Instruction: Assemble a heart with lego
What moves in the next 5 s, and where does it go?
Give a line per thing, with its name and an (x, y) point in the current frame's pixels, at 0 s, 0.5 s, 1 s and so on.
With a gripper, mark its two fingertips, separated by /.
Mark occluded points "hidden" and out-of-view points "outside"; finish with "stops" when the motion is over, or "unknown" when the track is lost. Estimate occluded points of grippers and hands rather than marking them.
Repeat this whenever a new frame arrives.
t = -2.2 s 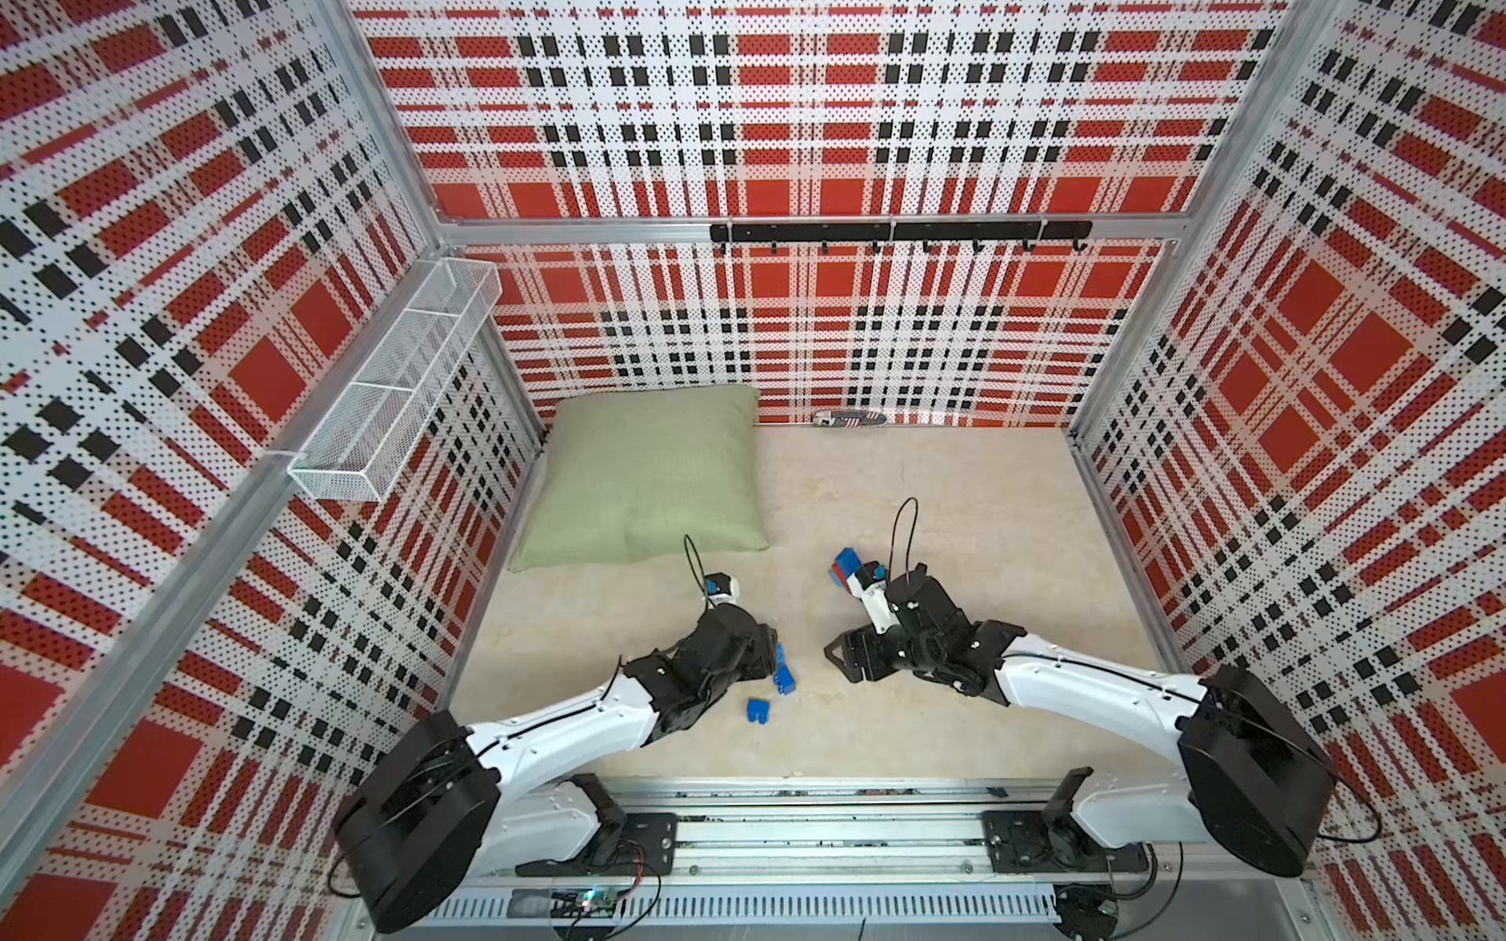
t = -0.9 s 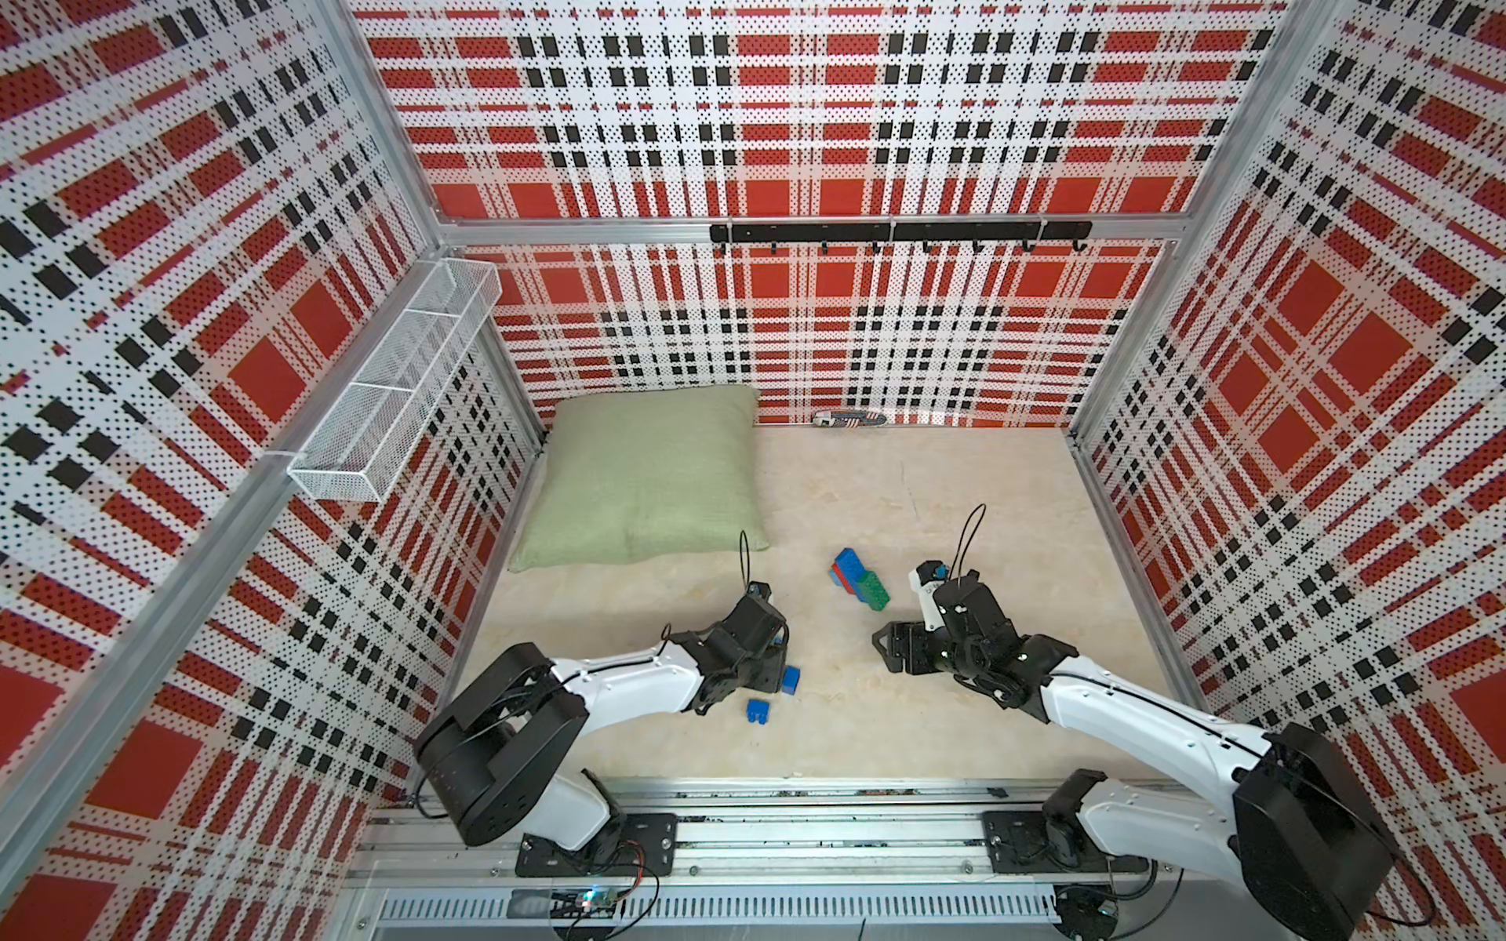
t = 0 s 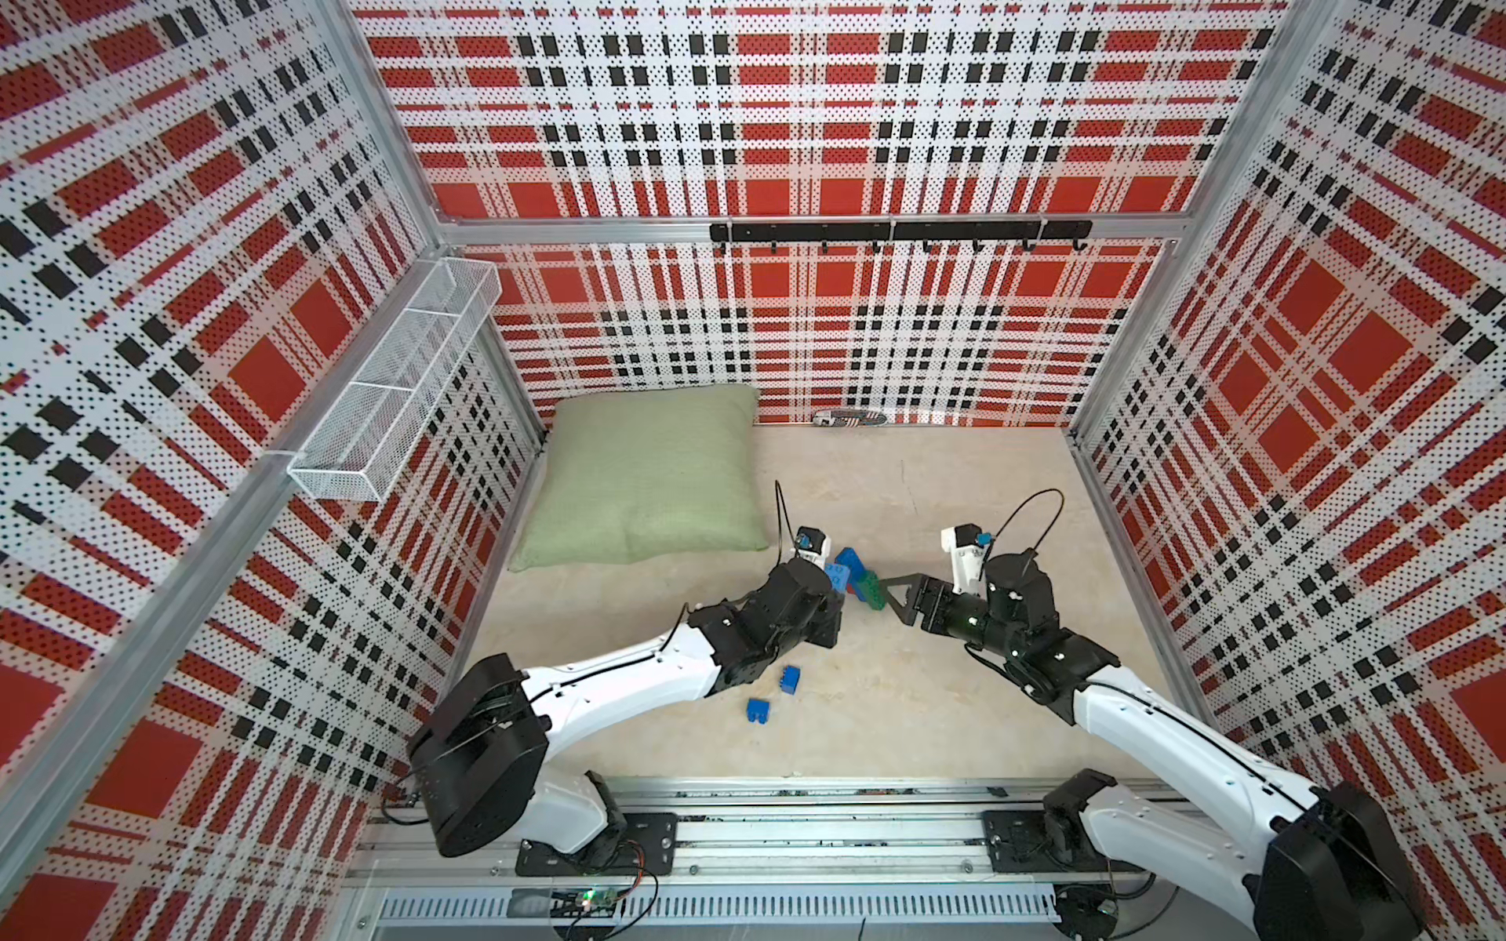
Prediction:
light blue lego brick: (835, 581) (859, 562) (861, 560) (870, 572) (878, 576) (882, 565) (886, 553) (874, 525) (868, 504) (871, 496) (874, 508)
robot's left gripper: (819, 594)/(840, 599) (850, 571)/(870, 575) (848, 569)/(876, 574) (833, 536)/(863, 546) (858, 560)/(874, 572) (867, 560)/(876, 573) (878, 569)/(883, 576) (872, 539)/(878, 542) (869, 517)/(874, 517) (874, 518)/(880, 518) (832, 505)/(848, 506)
robot's right gripper: (879, 586)/(906, 594) (854, 554)/(867, 563) (858, 549)/(864, 553) (869, 549)/(874, 549) (875, 570)/(875, 563) (880, 557)/(879, 551) (880, 547)/(877, 542) (879, 539)/(877, 529) (892, 518)/(885, 517) stops

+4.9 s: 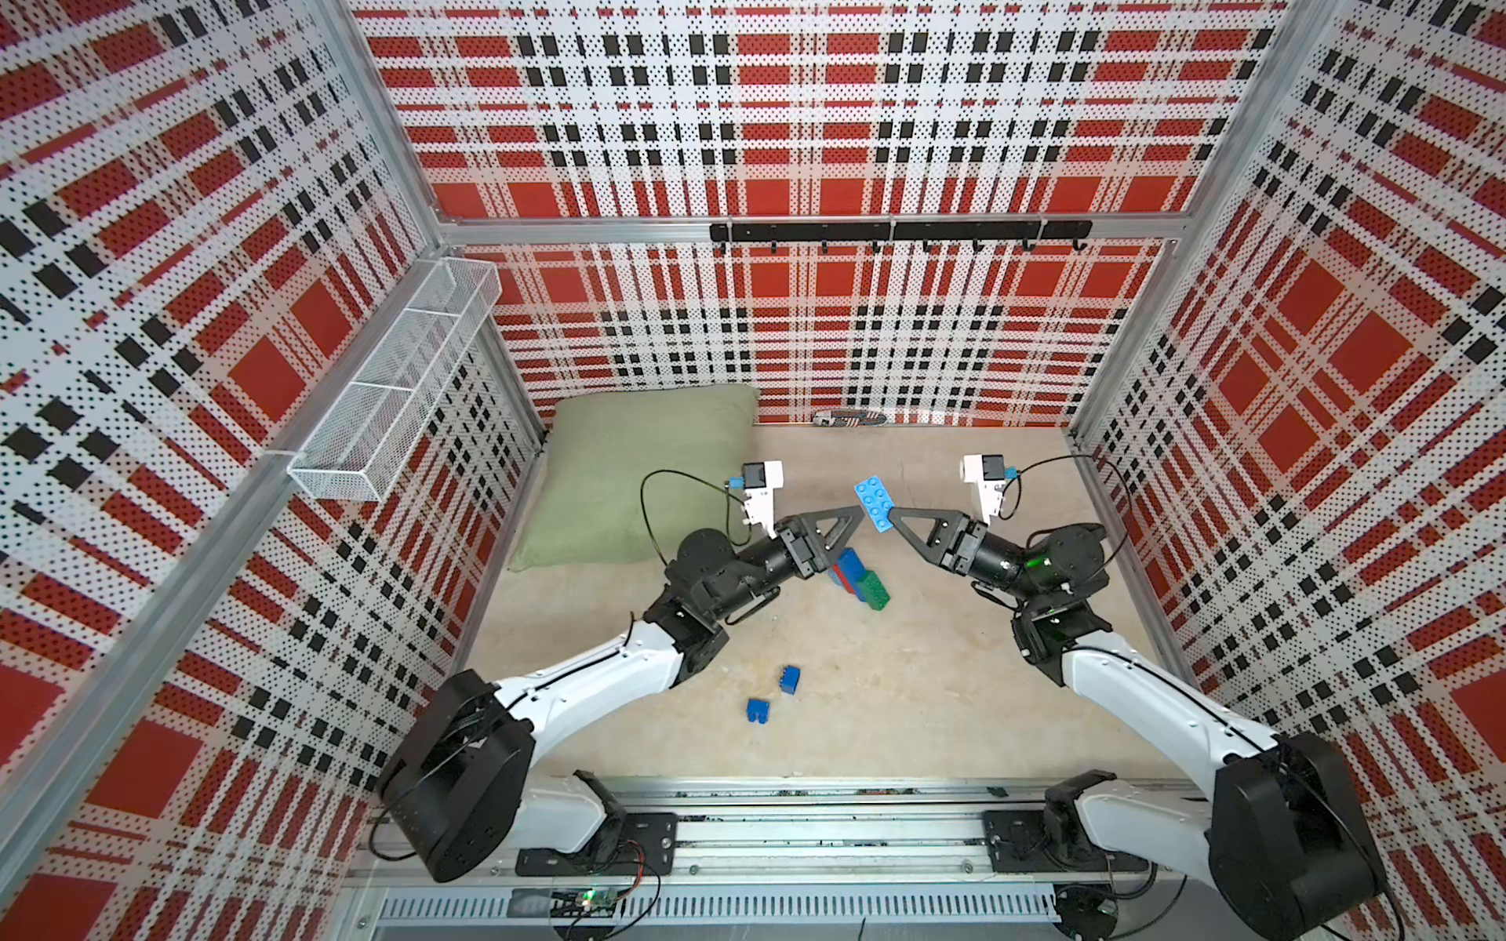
light blue lego brick: (875, 503) (868, 527) (861, 536) (864, 541) (864, 539) (843, 522) (833, 525) (830, 531) (828, 529) (826, 527) (811, 538)
robot's left gripper: (846, 512)/(860, 511) (845, 507)/(856, 510) (860, 528)/(867, 533) (851, 522)/(858, 526) (853, 520)/(857, 522) (828, 491)/(837, 492) (824, 516)/(836, 520) (825, 517)/(837, 521) (824, 513)/(836, 516) (821, 511)/(833, 514) (812, 526)/(823, 529)
robot's right gripper: (890, 513)/(888, 513) (881, 538)/(880, 538) (876, 541)/(875, 540) (878, 543)/(877, 541) (878, 547)/(877, 544) (884, 547)/(909, 542) (875, 616)/(908, 606) (861, 607)/(889, 596) (863, 609)/(882, 600) (869, 606)/(886, 599) (869, 624)/(886, 615)

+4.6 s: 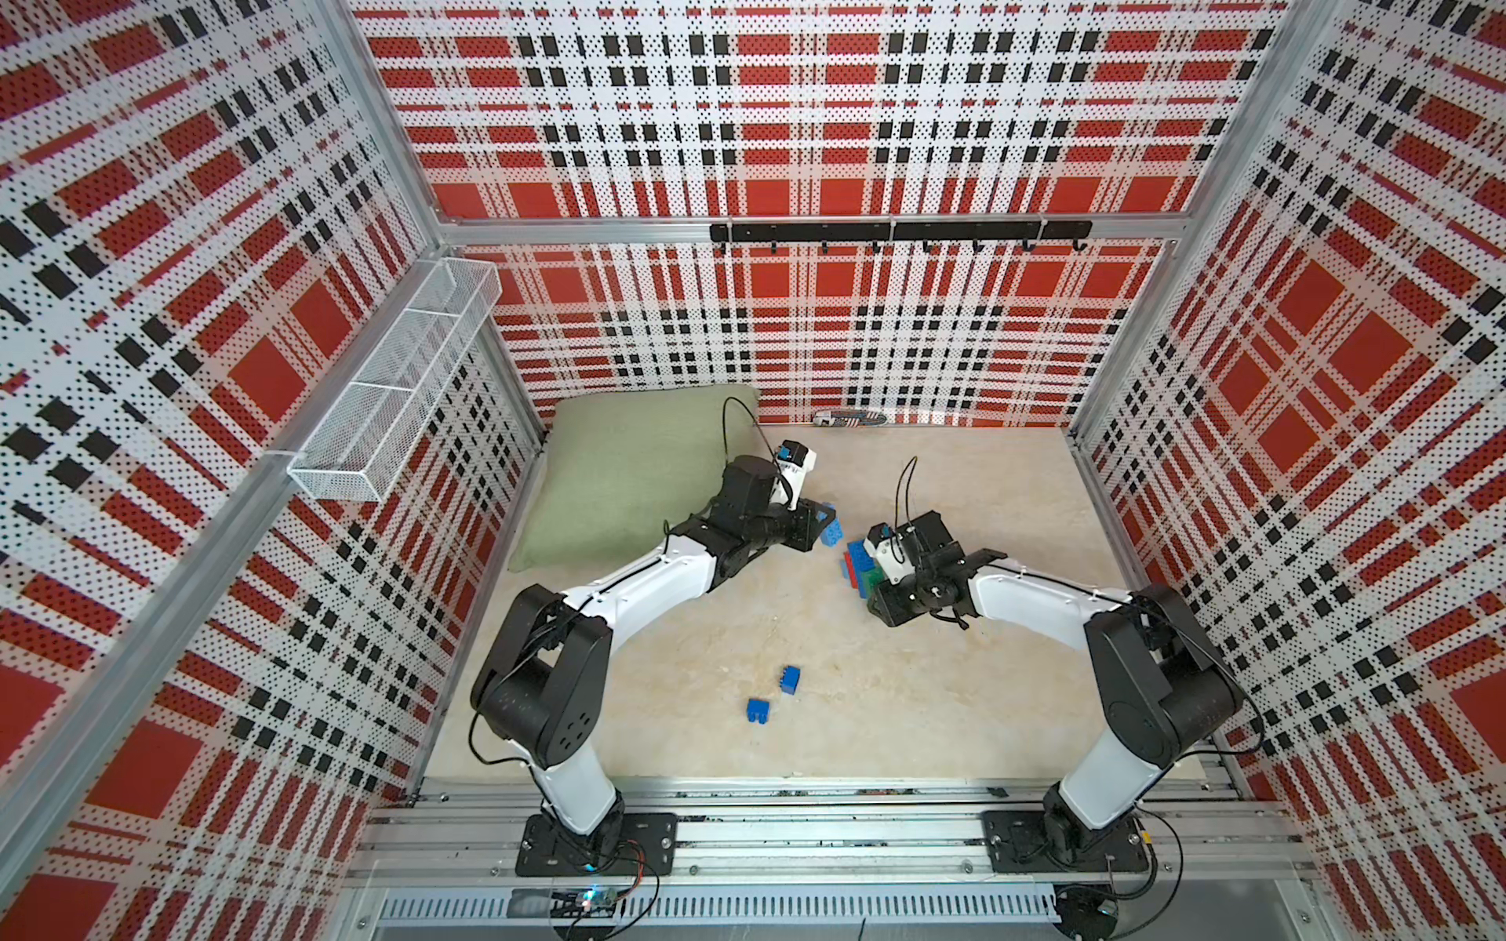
light blue lego brick: (826, 527) (808, 541) (794, 552) (802, 551) (832, 565) (837, 567) (841, 569) (830, 576) (815, 585) (794, 584) (784, 581)
red, blue and green lego assembly: (864, 572) (861, 596) (864, 623) (884, 648) (882, 644) (881, 640) (880, 636) (872, 637) stops
robot's left gripper: (822, 511)/(834, 515) (804, 530)/(814, 533) (783, 536)/(794, 537) (787, 533)/(797, 534) (834, 553)/(844, 559) (845, 553)/(854, 561) (841, 552)/(850, 561) (824, 562)/(833, 568) (806, 583)/(813, 582) (776, 575)/(782, 572) (768, 570)/(774, 567)
robot's right gripper: (869, 608)/(886, 600) (869, 628)/(887, 618) (879, 642)/(898, 629) (870, 628)/(892, 613) (887, 665)/(918, 653) (876, 675)/(906, 668) (877, 666)/(896, 661) (866, 658)/(884, 648) (873, 668)/(889, 656) (875, 669)/(891, 656) (886, 672)/(903, 659)

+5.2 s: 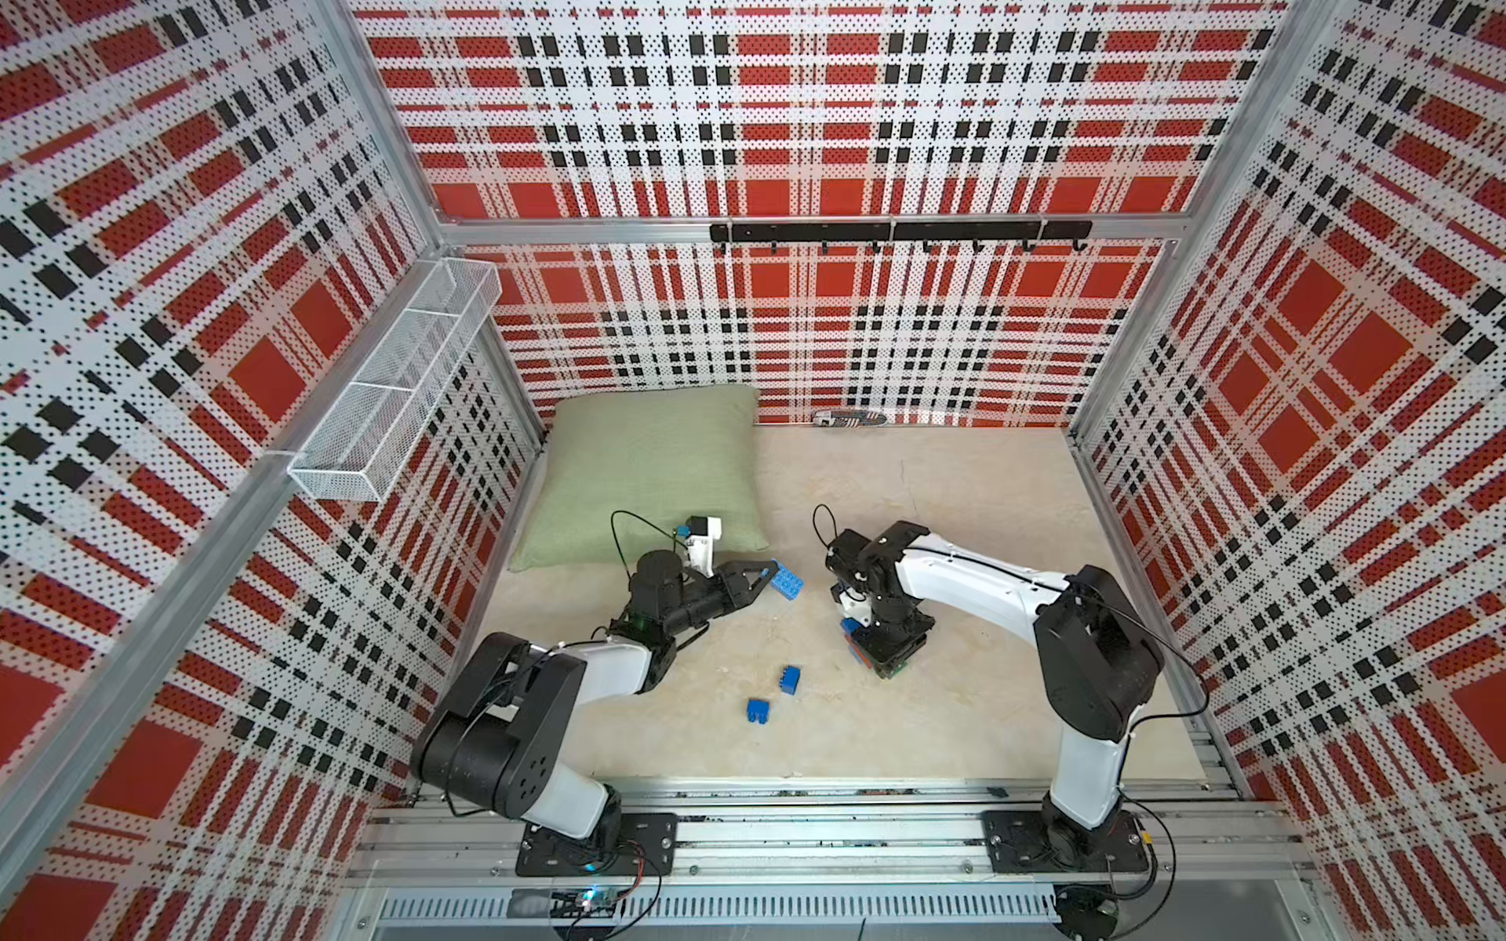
light blue lego brick: (784, 581) (784, 582) (787, 583) (800, 584) (802, 588) (817, 598) (889, 628) hidden hidden hidden (812, 612)
red, blue and green lego assembly: (868, 645) (883, 664) (894, 680) (894, 680) (883, 688) (878, 675) (878, 675) hidden hidden hidden (854, 682)
robot's left gripper: (768, 570)/(774, 567) (767, 572)/(774, 569) (767, 571)/(774, 569) (788, 570)/(796, 570) (788, 574)/(798, 574) (803, 584)/(814, 584) (869, 617)/(883, 613) (893, 646)/(910, 642) (873, 647)/(889, 643) (838, 634)/(853, 629) (796, 605)/(811, 602)
robot's right gripper: (881, 674)/(897, 661) (873, 673)/(894, 656) (860, 645)/(891, 626) (886, 676)/(918, 678) (866, 721)/(900, 722) (888, 681)/(920, 684) (922, 638)/(953, 650) (919, 633)/(948, 644) (912, 633)/(937, 641) (896, 662)/(915, 668) (881, 678)/(902, 676)

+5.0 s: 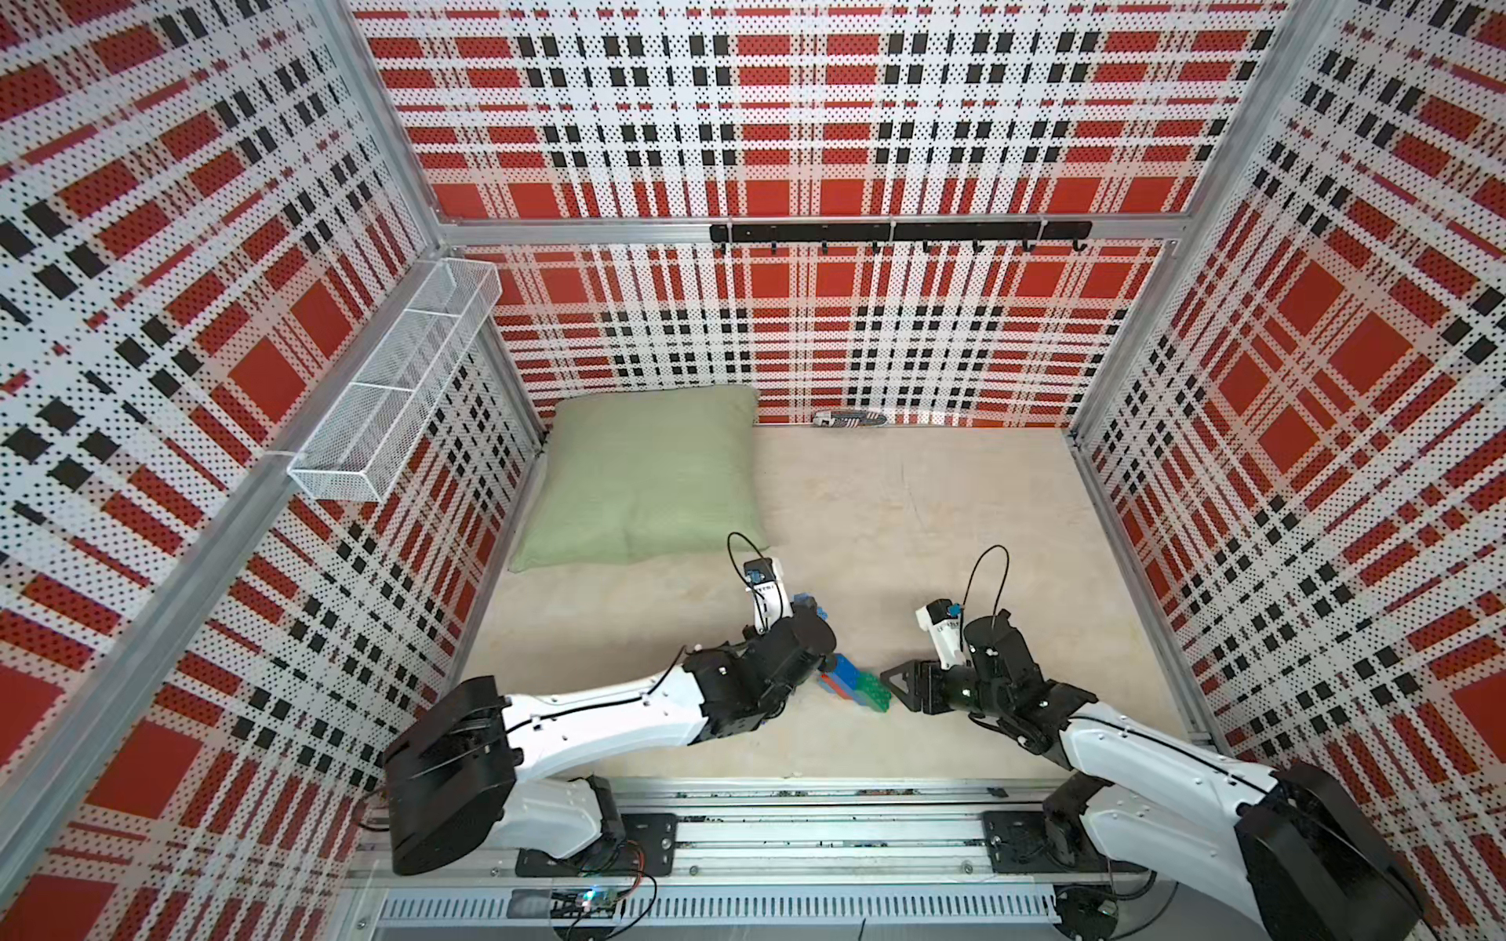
light blue lego brick: (812, 612) (807, 605) (805, 607) (795, 605) (791, 602) (800, 586) (810, 622) (819, 658) (823, 667) stops
robot's left gripper: (796, 605)/(811, 602) (791, 595)/(805, 594) (787, 596)/(801, 595) (776, 594)/(790, 593) (772, 591)/(785, 591) (783, 574)/(795, 576) (796, 633)/(805, 632) (805, 644)/(811, 640) (808, 654)/(814, 650) stops
robot's right gripper: (881, 678)/(902, 676) (849, 721)/(868, 709) (859, 737)/(889, 721) (839, 728)/(866, 716) (846, 716)/(866, 706) (854, 708)/(872, 695) (872, 721)/(890, 706) stops

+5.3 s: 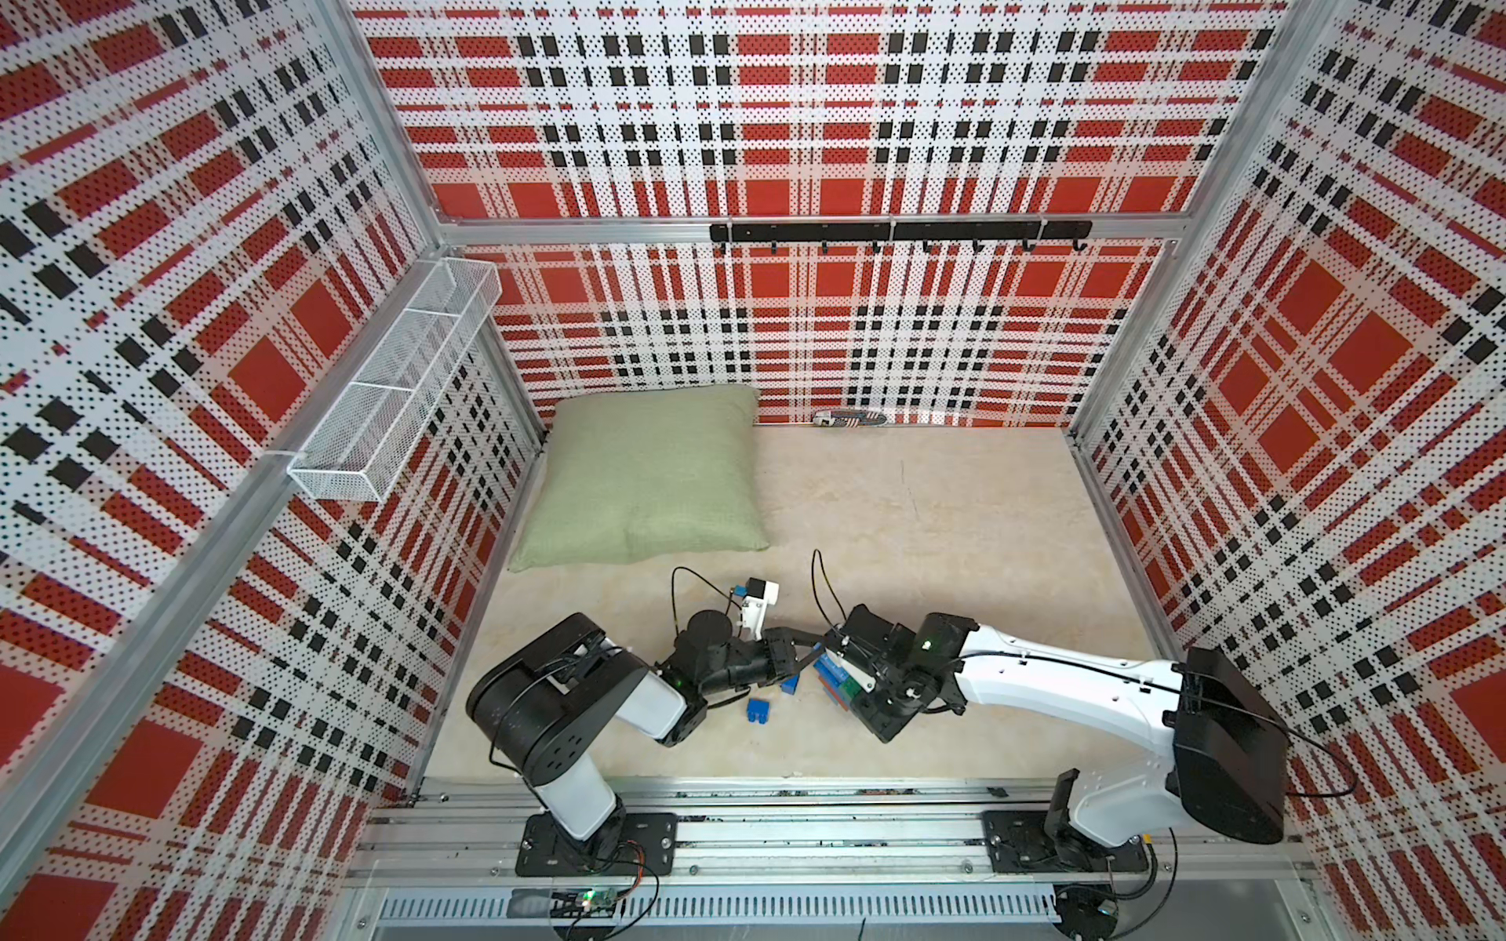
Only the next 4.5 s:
red, blue and green lego assembly: (845, 685) (845, 685) (845, 685) (847, 686) (849, 687) (847, 687) (848, 689) (855, 690) (872, 695) (889, 700)
robot's left gripper: (823, 649)/(829, 646) (819, 652)/(824, 649) (817, 655)/(822, 651) (816, 655)/(821, 651) (816, 655)/(821, 651) (812, 658)/(817, 653) (808, 664)/(813, 658) (804, 676)/(814, 666) (802, 650)/(818, 643) (805, 652)/(824, 649)
robot's right gripper: (868, 720)/(884, 704) (868, 720)/(884, 704) (866, 720)/(886, 701) (858, 714)/(886, 689) (842, 668)/(875, 654) (840, 668)/(872, 654) (838, 668)/(870, 655) (841, 667)/(873, 653) (859, 679)/(892, 666) (867, 655)/(905, 645)

